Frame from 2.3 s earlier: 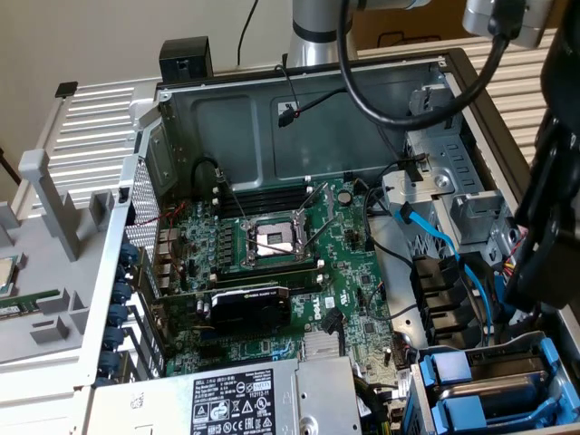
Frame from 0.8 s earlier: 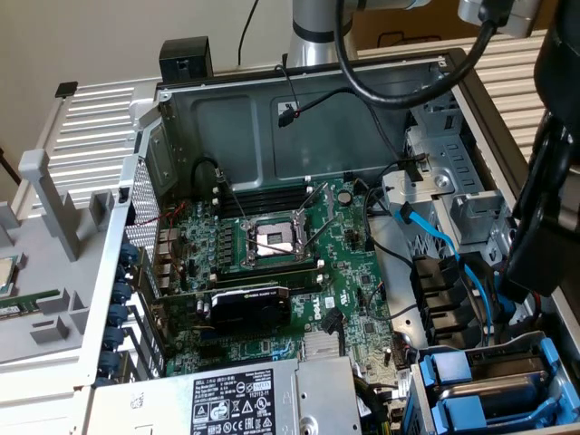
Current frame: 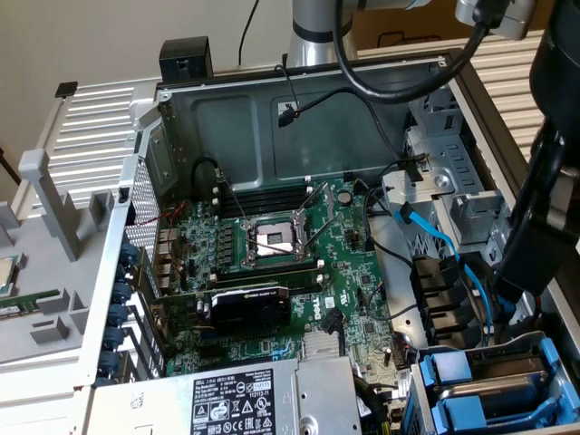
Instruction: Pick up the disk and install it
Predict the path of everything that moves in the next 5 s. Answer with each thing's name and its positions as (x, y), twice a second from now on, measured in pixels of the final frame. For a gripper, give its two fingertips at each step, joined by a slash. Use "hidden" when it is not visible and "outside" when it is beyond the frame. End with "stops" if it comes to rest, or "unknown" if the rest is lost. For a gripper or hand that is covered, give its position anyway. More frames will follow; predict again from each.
black robot gripper: (506, 298)/(503, 275) (504, 297)/(502, 275) (502, 295)/(501, 275) (501, 295)/(500, 275) (500, 297)/(500, 276) (498, 302)/(498, 282) (497, 308)/(497, 287) (497, 313)/(497, 292) stops

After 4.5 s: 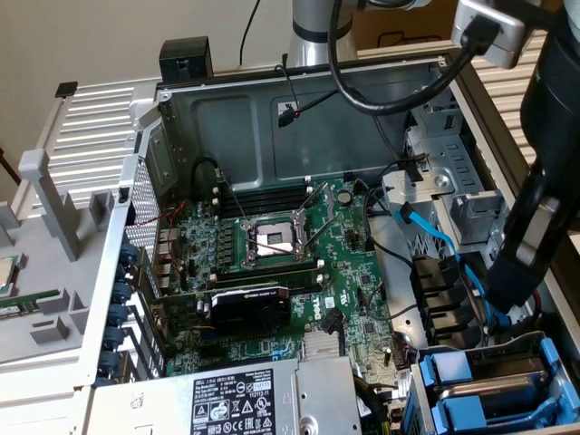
multicolored power cable with black connector: (519, 295) (519, 293) (519, 292) (519, 291) (519, 290) (518, 288) (516, 285) (512, 280) stops
black robot gripper: (495, 311)/(493, 292) (495, 309)/(494, 292) (496, 307)/(494, 292) (498, 305)/(495, 293) (499, 303)/(496, 293) (498, 300)/(495, 291) (495, 297)/(492, 288) (491, 289)/(489, 281) stops

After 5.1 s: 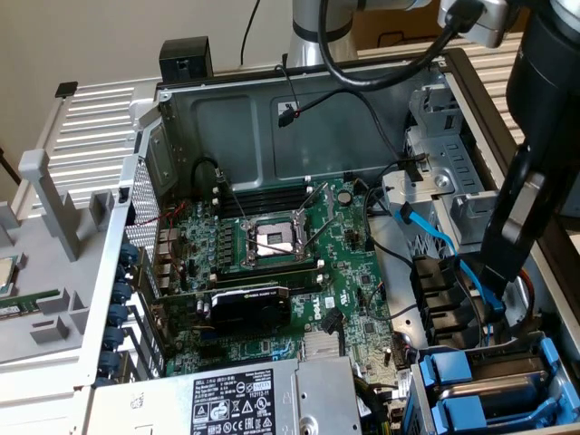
black robot gripper: (490, 287)/(488, 278) (490, 288)/(488, 278) (490, 289)/(489, 279) (491, 292)/(490, 281) (492, 296)/(491, 284) (492, 297)/(491, 285) stops

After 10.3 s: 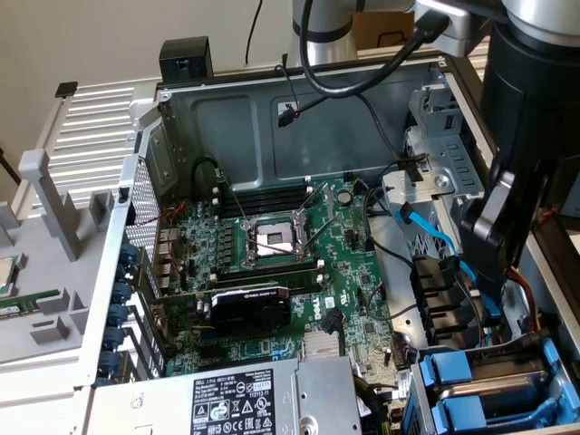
black robot gripper: (486, 298)/(489, 285) (486, 298)/(489, 285) (486, 298)/(489, 285) (486, 298)/(489, 285) (485, 299)/(494, 284) (484, 299)/(497, 282) (485, 296)/(499, 279) (486, 293)/(501, 275) (489, 284)/(504, 266) (493, 270)/(507, 252) (497, 256)/(511, 238)

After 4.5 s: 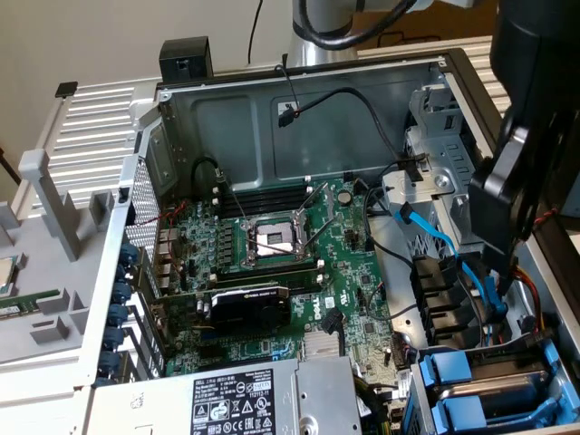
black robot gripper: (493, 270)/(507, 252) (497, 256)/(511, 238) (500, 242)/(515, 224) (501, 241)/(515, 223) (501, 239)/(515, 221) (501, 238)/(516, 220) (499, 239)/(512, 220) (494, 241)/(507, 222) (490, 244)/(502, 224) (486, 246)/(496, 226) (482, 247)/(491, 226)

